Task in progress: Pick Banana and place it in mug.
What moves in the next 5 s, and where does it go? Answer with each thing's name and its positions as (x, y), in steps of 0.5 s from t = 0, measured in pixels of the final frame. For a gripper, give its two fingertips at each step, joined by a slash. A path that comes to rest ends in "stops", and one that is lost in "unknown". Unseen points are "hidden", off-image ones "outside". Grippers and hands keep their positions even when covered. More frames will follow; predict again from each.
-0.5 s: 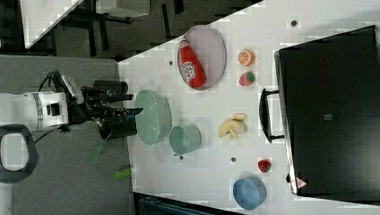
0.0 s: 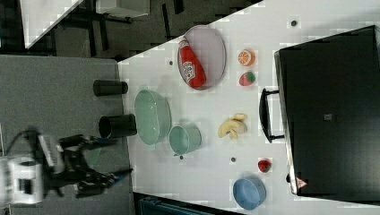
yellow peeled toy banana: (232, 127) (232, 127) (232, 127) (228, 127) (222, 128) (215, 129) (180, 129) (153, 132) (150, 139) (148, 145) (161, 143)
black robot gripper: (117, 141)/(132, 170) (157, 135)/(172, 158) (196, 129)/(212, 146) (213, 127)/(227, 140) (215, 128)/(226, 137) (216, 130)/(225, 134) (184, 130)/(192, 133) (157, 133)/(165, 136) (154, 139)/(161, 142) (150, 144)/(158, 148) (149, 140)/(157, 149)

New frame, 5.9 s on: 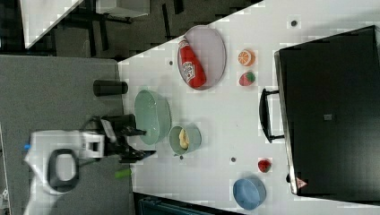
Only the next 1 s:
black robot gripper: (146, 132)/(156, 152) (144, 133)/(156, 156) (142, 133)/(156, 160)

